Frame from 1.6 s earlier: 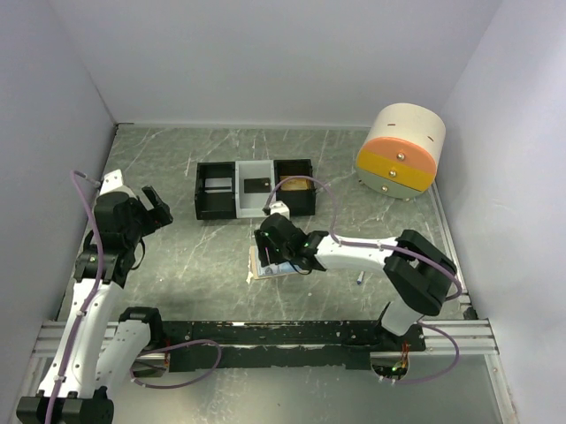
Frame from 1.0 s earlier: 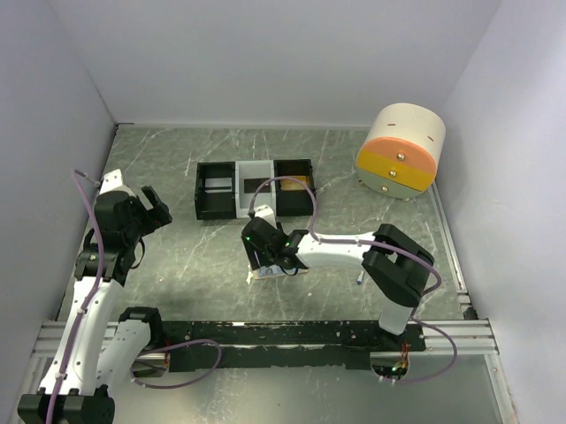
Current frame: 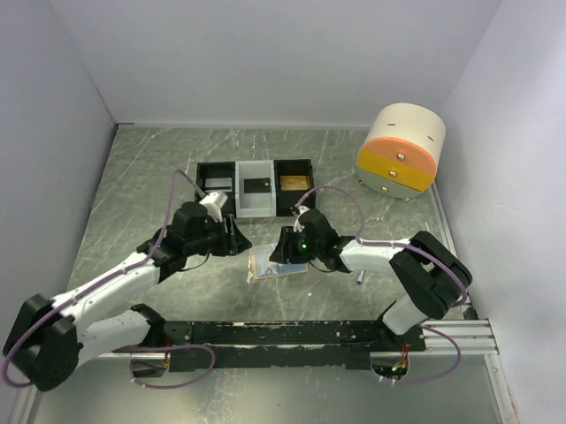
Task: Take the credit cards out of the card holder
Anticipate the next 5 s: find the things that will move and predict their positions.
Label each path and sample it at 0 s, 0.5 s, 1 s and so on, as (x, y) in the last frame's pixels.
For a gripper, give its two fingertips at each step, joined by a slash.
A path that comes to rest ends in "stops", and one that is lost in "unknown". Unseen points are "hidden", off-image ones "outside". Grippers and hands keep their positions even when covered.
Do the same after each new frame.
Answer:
robot's left gripper: (240, 243)/(251, 244) (258, 263)/(266, 263) (264, 263)/(266, 262) (261, 262)/(264, 262) (261, 262)/(264, 262) (259, 261)/(264, 261) (255, 260)/(259, 260) (256, 260)/(259, 260) (256, 261)/(259, 261) (257, 256)/(267, 256) (264, 262)/(267, 262)
robot's right gripper: (270, 258)/(279, 258) (274, 260)/(279, 261) (276, 259)/(279, 260) (276, 259)/(278, 260) (273, 259)/(275, 260) (273, 260)/(274, 260) (272, 258)/(274, 259) (273, 257)/(274, 257) (281, 257)/(282, 257) stops

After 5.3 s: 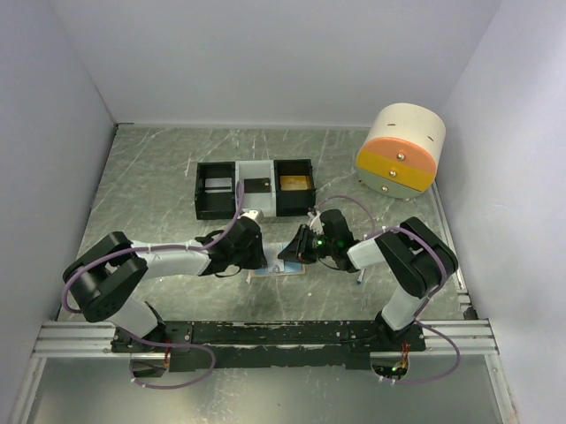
silver credit card: (272, 259) (274, 259) (277, 258) (278, 258) (278, 258) (278, 258) (283, 253) (284, 244) (277, 241) (270, 231) (261, 205)
robot's left gripper: (264, 262)/(266, 262) (264, 262)/(266, 262) (262, 261)/(269, 262) (273, 255)/(278, 255) (269, 259)/(273, 260) (269, 259)/(273, 260) (263, 261)/(269, 262) (255, 256)/(269, 257) (224, 238)/(248, 237) (186, 215)/(214, 209) (147, 216)/(176, 207)
robot's right gripper: (278, 256)/(281, 257) (280, 255)/(281, 255) (285, 256)/(286, 257) (284, 256)/(286, 257) (282, 255)/(286, 257) (282, 258)/(283, 258) (289, 250)/(289, 250) (288, 243)/(289, 243) (276, 241)/(277, 240) (271, 237)/(272, 236) (265, 210)/(266, 209)

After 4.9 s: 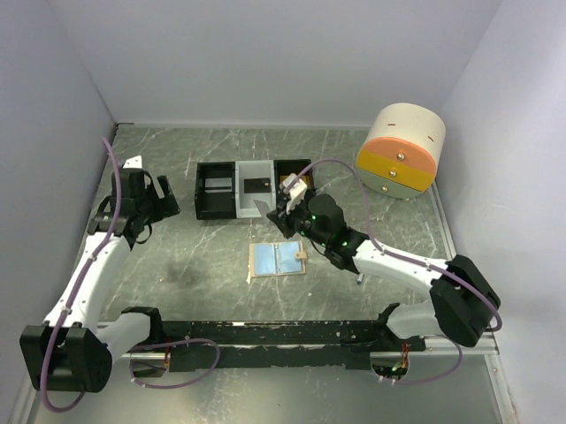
silver credit card: (264, 208) (244, 185) (230, 169) (222, 169) (217, 170) hidden hidden hidden hidden hidden hidden
robot's left gripper: (148, 213)/(176, 205) (141, 212)/(171, 203) (141, 212)/(171, 203) (137, 212)/(167, 202) (131, 212)/(161, 201) (129, 212)/(160, 200) (130, 212)/(160, 200) (129, 212)/(159, 200) (128, 212)/(159, 200) (122, 211)/(153, 198) (121, 212)/(151, 198)
robot's right gripper: (267, 215)/(268, 214) (248, 192)/(249, 191) (235, 177)/(236, 176) (229, 177)/(230, 176) (224, 177)/(224, 176) (215, 187)/(216, 187) (220, 187)/(220, 186) (220, 184)/(220, 183) (218, 182)/(218, 181) (216, 185)/(217, 184) (219, 188)/(221, 184)

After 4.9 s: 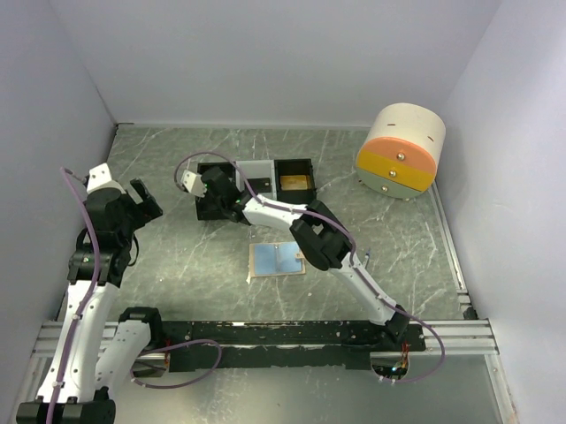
robot's left gripper: (121, 212)/(151, 198) (122, 213)/(153, 199) (123, 213)/(153, 199) (128, 212)/(158, 200) (167, 207)/(193, 204) (174, 208)/(198, 207) (174, 208)/(198, 207) (185, 211)/(208, 212) (205, 219)/(227, 222) (249, 246)/(269, 249) (257, 263)/(272, 265)
robot's right gripper: (219, 188)/(220, 185) (217, 192)/(223, 179) (217, 184)/(230, 170) (244, 209)/(259, 201) (259, 249)/(277, 244) (253, 254)/(274, 247) (257, 251)/(268, 248) (262, 249)/(267, 248) (262, 247)/(278, 244) (279, 255)/(299, 252) (284, 256)/(298, 255)

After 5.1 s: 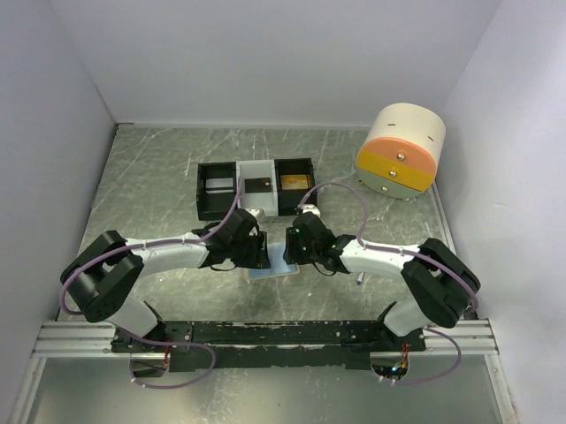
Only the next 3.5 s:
robot's left gripper: (258, 265)/(270, 266) (260, 264)/(270, 265) (260, 264)/(269, 265) (259, 264)/(268, 265) (249, 257)/(265, 258) (216, 235)/(245, 235) (166, 214)/(195, 203) (150, 200)/(182, 188)
robot's right gripper: (284, 257)/(295, 256) (276, 260)/(281, 260) (279, 257)/(284, 257) (284, 256)/(285, 256) (286, 243)/(296, 241) (310, 208)/(338, 209) (340, 192)/(368, 195) (335, 164)/(370, 160)

